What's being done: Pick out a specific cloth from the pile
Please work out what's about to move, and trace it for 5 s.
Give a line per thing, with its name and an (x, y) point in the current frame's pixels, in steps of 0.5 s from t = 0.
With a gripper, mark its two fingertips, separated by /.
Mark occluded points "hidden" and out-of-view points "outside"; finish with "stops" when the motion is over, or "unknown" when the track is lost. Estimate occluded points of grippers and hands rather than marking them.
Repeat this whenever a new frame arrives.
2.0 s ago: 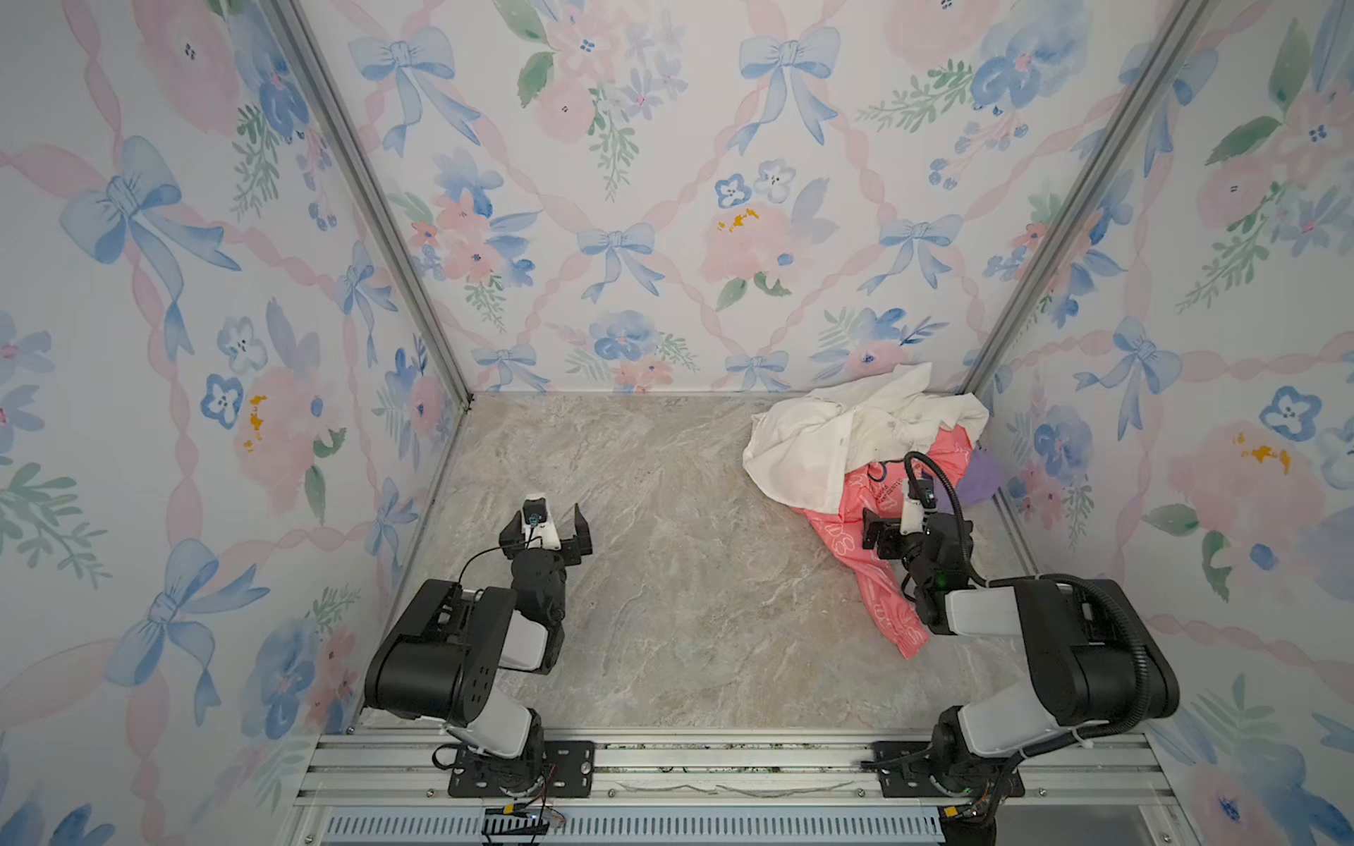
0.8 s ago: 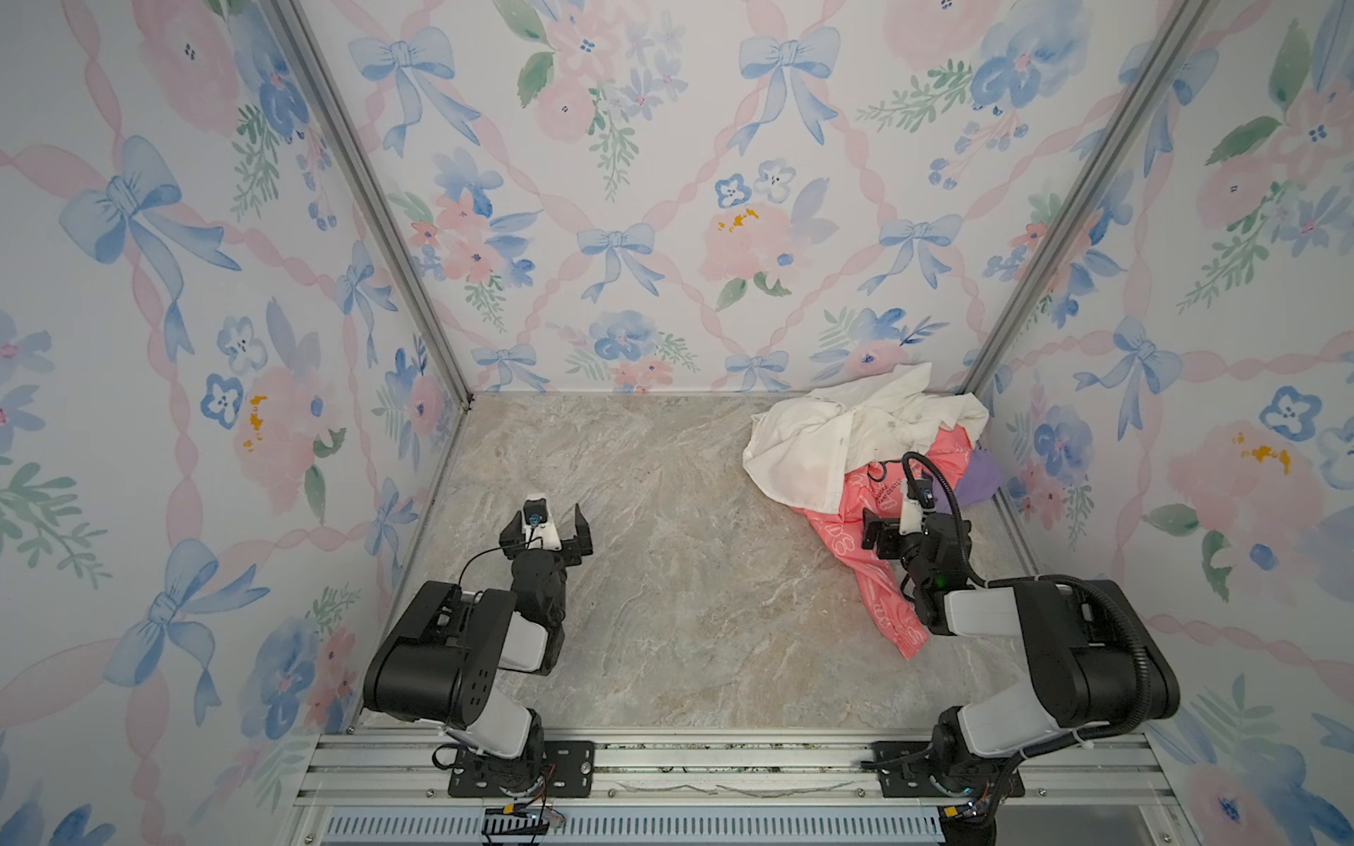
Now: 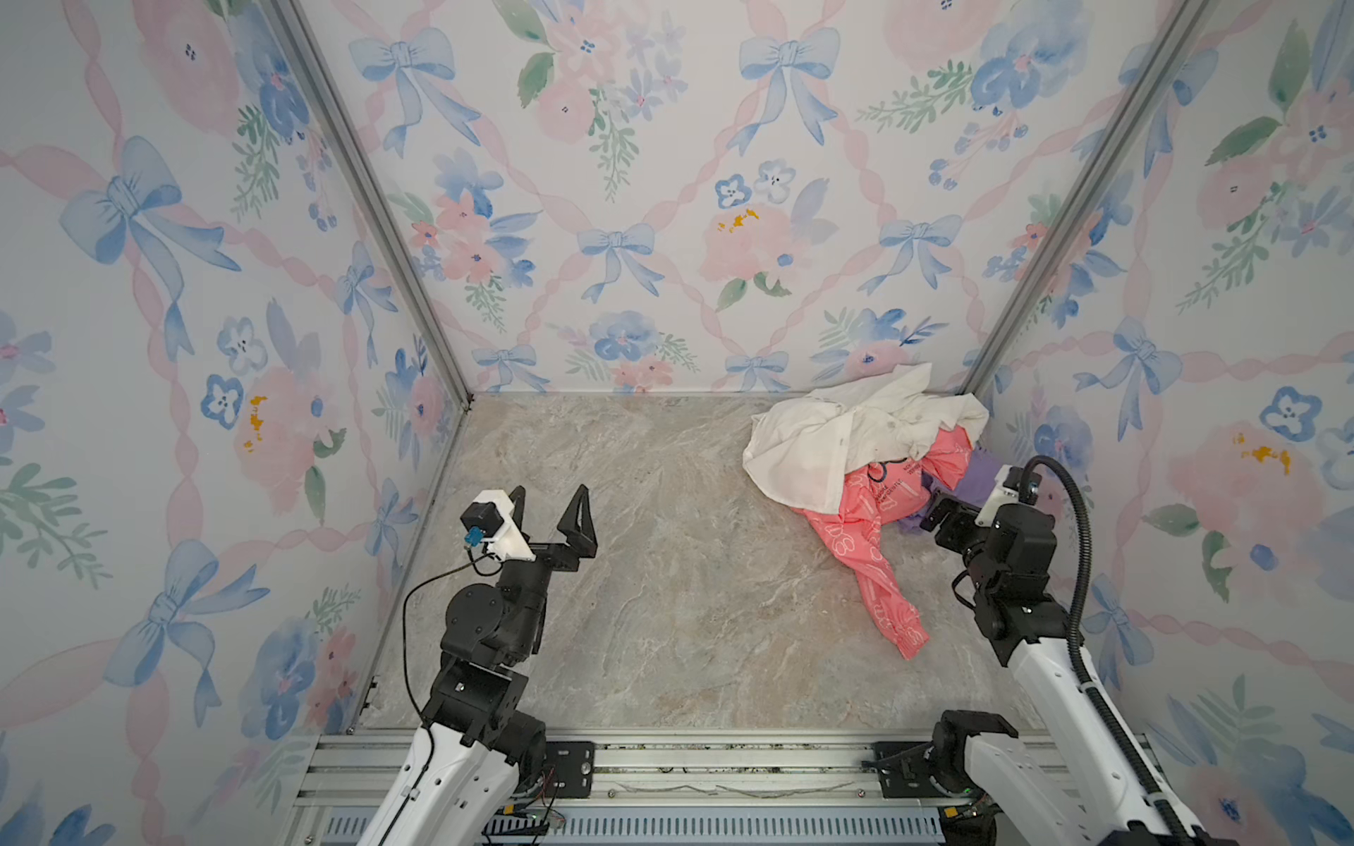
purple cloth: (954, 484) (954, 484) (954, 484) (954, 484) (954, 484) (940, 484) (952, 469) (965, 444) (857, 440) (736, 527) (732, 531)
left gripper: (520, 486)/(584, 484) (571, 509)/(630, 532) (565, 522)/(624, 548) stops
right gripper: (922, 527)/(933, 486) (946, 532)/(956, 509) (948, 520)/(946, 495) (944, 520)/(941, 497) (944, 512)/(939, 499) (964, 457)/(964, 446) (976, 392)/(977, 381) (982, 321)/(984, 309) (831, 307)/(831, 296) (650, 450)/(654, 442) (696, 493)/(717, 472)

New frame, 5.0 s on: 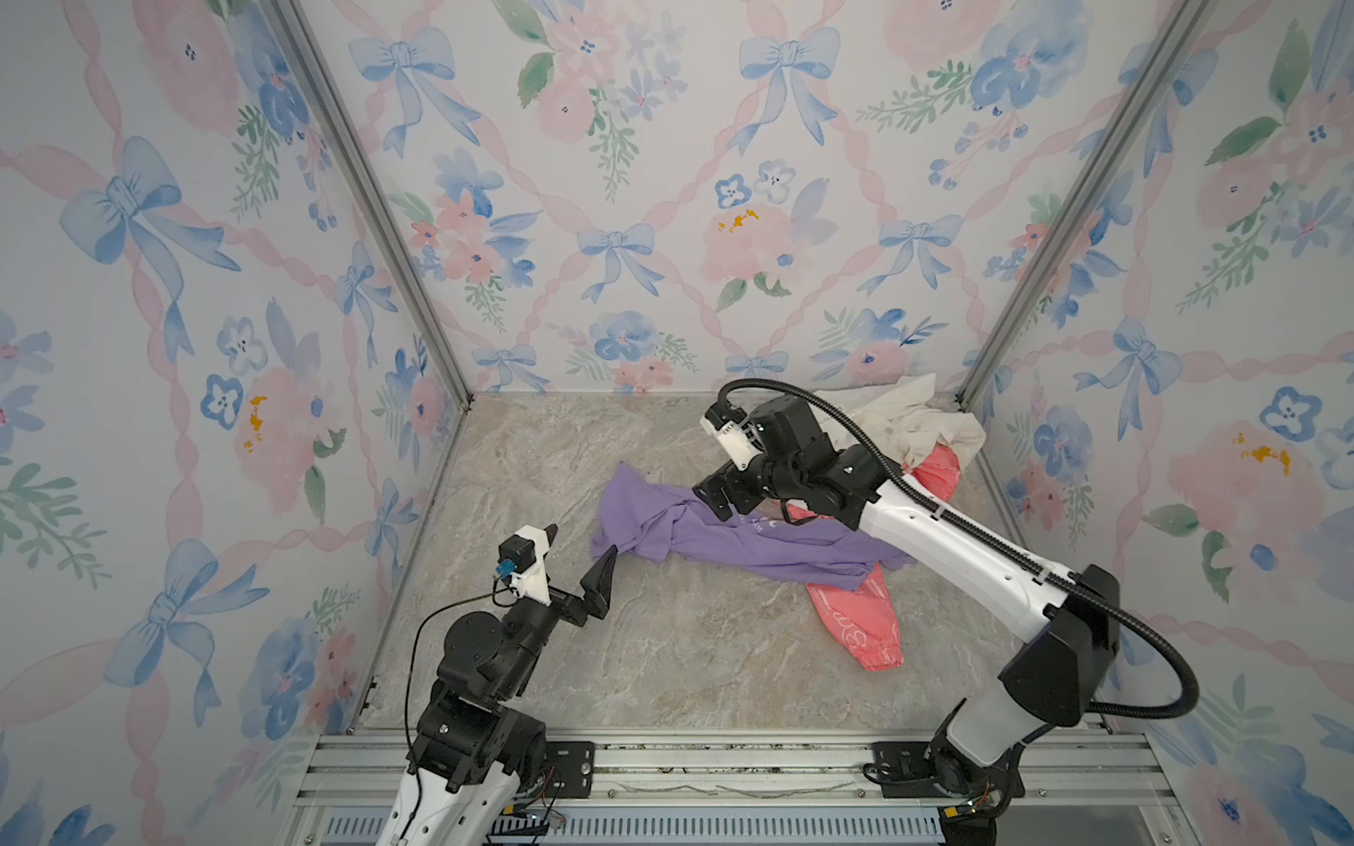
purple cloth: (732, 531) (732, 531) (732, 531) (732, 531) (748, 522) (747, 497) (669, 474) (643, 514) stops
left gripper: (554, 522)/(616, 544) (556, 522)/(618, 544) (556, 522)/(618, 544) (556, 522)/(618, 544) (558, 522)/(618, 544) (556, 522)/(618, 546) (556, 522)/(616, 546) (552, 522)/(613, 544) (559, 503)/(613, 505) (636, 508)/(667, 515) (667, 501)/(683, 508)
right gripper: (696, 493)/(717, 472) (865, 531)/(865, 497) (880, 537)/(893, 510) (878, 533)/(887, 521) (870, 469)/(874, 457) (785, 374)/(787, 364) (603, 326)/(605, 317) (626, 486)/(637, 463) (759, 486)/(741, 455) (802, 547)/(777, 506) (821, 569)/(793, 524)

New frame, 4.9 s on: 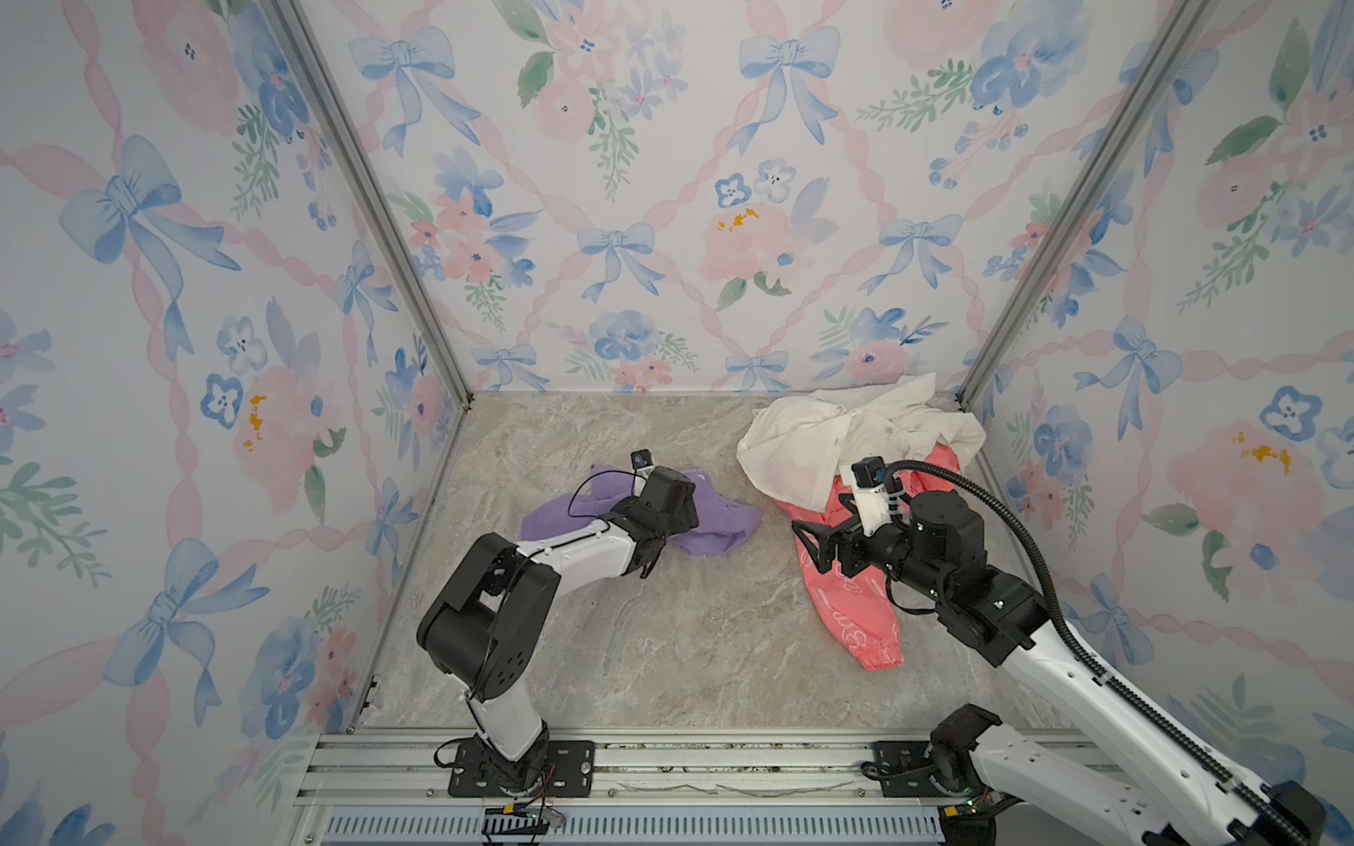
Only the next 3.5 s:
purple cloth: (643, 514) (643, 491) (602, 419) (565, 463) (552, 478) stops
left gripper: (673, 514)/(690, 520) (645, 450)/(658, 457) (569, 362)/(590, 365) (528, 382)/(577, 374) (486, 417)/(545, 407) (494, 480)/(554, 472) (500, 516)/(559, 510) (511, 511)/(568, 506)
right gripper: (819, 569)/(791, 525) (829, 569)/(802, 523) (835, 572)/(808, 523) (843, 574)/(816, 526) (852, 572)/(831, 523) (872, 569)/(870, 528) (875, 560)/(882, 524) (868, 546)/(871, 512)

